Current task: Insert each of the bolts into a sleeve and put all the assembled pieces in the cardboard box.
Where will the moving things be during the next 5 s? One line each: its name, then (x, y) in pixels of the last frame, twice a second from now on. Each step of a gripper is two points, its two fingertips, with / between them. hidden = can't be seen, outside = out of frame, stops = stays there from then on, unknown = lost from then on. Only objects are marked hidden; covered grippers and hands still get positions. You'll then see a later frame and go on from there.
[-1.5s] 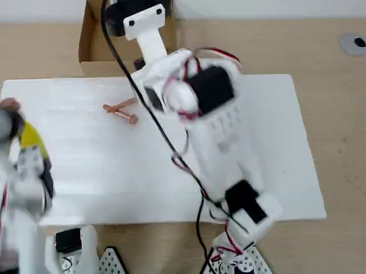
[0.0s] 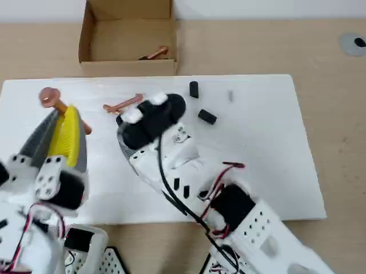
copper bolt: (66, 111) (82, 120) (97, 128) (106, 135) (111, 142) (108, 136) (109, 138) (117, 144) (128, 145) (150, 123) hidden
black sleeve: (122, 122) (122, 137) (123, 153) (123, 162) (124, 163) (125, 162) (125, 163) (126, 160) (130, 153) (151, 127) hidden
left gripper: (58, 110)/(71, 106) (73, 117)/(86, 114) (88, 125)/(101, 123) (97, 131)/(110, 129) (104, 138)/(116, 138) (100, 130)/(112, 130) (101, 132)/(113, 131) (108, 138)/(121, 138) (106, 141)/(121, 141) (67, 130)/(91, 125) (54, 110)/(80, 103)
right gripper: (118, 127)/(128, 118) (117, 143)/(128, 132) (117, 158)/(128, 146) (116, 167)/(127, 155) (117, 168)/(128, 155) (118, 167)/(129, 153) (119, 168)/(129, 154) (121, 166)/(131, 152) (125, 158)/(136, 146) (143, 130)/(157, 123) (151, 71)/(165, 67)

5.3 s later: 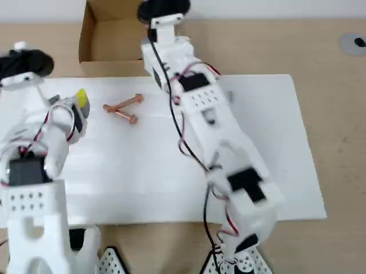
copper bolt: (121, 114) (121, 114) (121, 114) (123, 110) (126, 106) (128, 102) hidden hidden hidden (67, 109) (67, 115)
copper bolt: (125, 103) (125, 103) (125, 103) (125, 101) (125, 99) (122, 88) stops
left gripper: (58, 96)/(83, 89) (77, 92)/(97, 88) (108, 88)/(122, 88) (119, 91)/(132, 97) (127, 93)/(138, 102) (130, 94)/(138, 101) (126, 97)/(133, 103) (119, 79)/(126, 84) (93, 78)/(103, 80) (62, 96)/(74, 94) (62, 100)/(74, 97)
right gripper: (148, 35)/(160, 31) (153, 42)/(165, 39) (156, 47)/(170, 43) (187, 41)/(205, 39) (218, 36)/(237, 35) (236, 33)/(254, 33) (236, 34)/(254, 34) (225, 47)/(243, 46) (203, 68)/(222, 65) (184, 83)/(203, 79) (185, 84)/(203, 79)

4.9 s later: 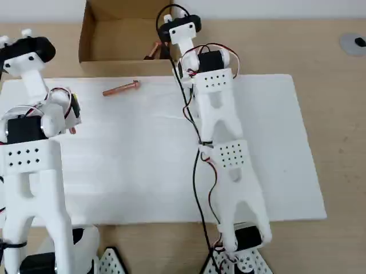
copper bolt: (67, 114) (65, 118) (63, 121) (59, 123) (58, 124) (58, 124) (57, 122) (51, 115) (44, 111) (55, 107) (76, 109)
left gripper: (63, 100)/(75, 96) (61, 103)/(73, 99) (58, 106)/(70, 102) (54, 108)/(66, 104) (53, 108)/(64, 105) (53, 108)/(64, 105) (51, 110)/(63, 106) (44, 113)/(56, 109) (35, 109)/(47, 101) (43, 105)/(55, 97) (62, 107)/(75, 100)
right gripper: (185, 83)/(203, 79) (185, 86)/(203, 82) (185, 90)/(203, 86) (185, 91)/(202, 87) (187, 91)/(201, 88) (188, 89)/(200, 86) (190, 79)/(201, 75) (193, 61)/(204, 55) (186, 91)/(196, 82) (160, 138)/(171, 128) (137, 151)/(147, 140)

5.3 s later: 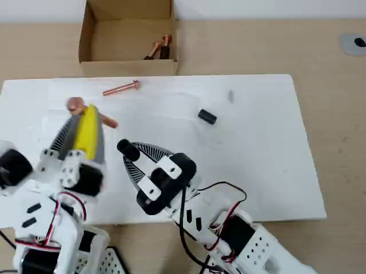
copper bolt: (93, 113) (105, 131) (104, 133) (109, 133) (111, 133) (116, 136) (135, 125) (160, 73) (160, 24) hidden hidden
black sleeve: (128, 150) (128, 148) (129, 148) (129, 148) (128, 147) (127, 146) (140, 129) (161, 75) (160, 27) hidden hidden
left gripper: (79, 111)/(92, 105) (89, 127)/(105, 122) (88, 129)/(104, 123) (95, 127)/(109, 122) (97, 128)/(112, 123) (105, 133)/(131, 130) (108, 132)/(141, 135) (105, 128)/(136, 135) (102, 130)/(125, 135) (91, 135)/(110, 138) (94, 143)/(112, 146)
right gripper: (124, 156)/(134, 143) (123, 155)/(134, 142) (123, 155)/(134, 142) (123, 155)/(134, 141) (122, 154)/(133, 140) (121, 153)/(133, 139) (134, 135)/(147, 123) (153, 79)/(168, 69) (152, 37)/(166, 29) (152, 46)/(164, 42) (150, 53)/(163, 49)

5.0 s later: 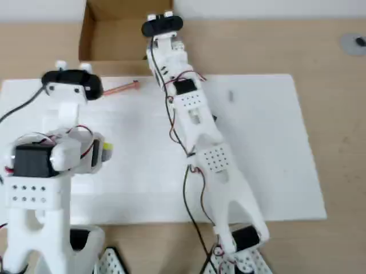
copper bolt: hidden (136, 53) hidden hidden hidden hidden hidden hidden (144, 52) hidden hidden
copper bolt: (122, 88) (122, 88) (122, 88) (122, 88) (122, 88) (122, 88) (121, 84) hidden (120, 82) (118, 101) (116, 120)
left gripper: (94, 143)/(112, 146) (83, 127)/(101, 127) (108, 96)/(122, 104) (122, 80)/(134, 91) (122, 83)/(133, 94) (122, 87)/(132, 97) (122, 83)/(130, 91) (124, 82)/(132, 89) (121, 77)/(128, 83) stops
right gripper: (150, 53)/(163, 49) (149, 50)/(171, 42) (206, 47)/(226, 44) (246, 47)/(265, 47) (260, 49)/(279, 50) (274, 51)/(293, 54) stops

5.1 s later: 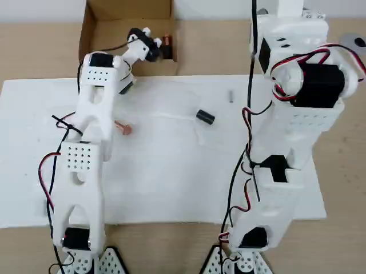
copper bolt: (116, 123) (115, 125) (113, 126) (113, 126) (114, 125) (116, 123) (117, 122) (119, 120) (122, 114) (122, 111) hidden
left gripper: (122, 79)/(129, 86) (103, 89)/(110, 98) (90, 99)/(97, 111) (105, 116)/(107, 132) (115, 124)/(115, 142) (119, 120)/(119, 136) (120, 118)/(120, 130) (118, 117)/(118, 131) (118, 109)/(118, 127) (123, 104)/(122, 119) (129, 107)/(129, 121)
right gripper: (273, 51)/(292, 53) (273, 51)/(292, 53) (274, 51)/(293, 53) (279, 52)/(297, 55) (283, 52)/(301, 55) (286, 52)/(304, 56) stops

